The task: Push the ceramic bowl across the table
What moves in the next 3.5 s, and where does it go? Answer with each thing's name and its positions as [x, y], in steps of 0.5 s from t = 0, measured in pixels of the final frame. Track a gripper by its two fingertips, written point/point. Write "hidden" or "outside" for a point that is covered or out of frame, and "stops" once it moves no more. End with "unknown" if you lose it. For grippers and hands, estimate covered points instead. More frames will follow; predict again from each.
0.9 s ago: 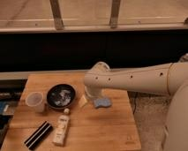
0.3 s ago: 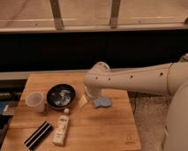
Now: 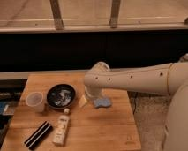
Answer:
black ceramic bowl: [61, 97] [61, 97] [61, 97] [61, 97] [60, 96] [58, 96] [53, 91] [47, 86]
robot's right gripper: [82, 106]/[100, 97] [82, 106]/[100, 97] [86, 104]/[96, 100] [89, 101]/[90, 101] [83, 104]/[84, 103] [75, 105]/[76, 104] [64, 101]/[65, 101] [54, 94]/[54, 94]

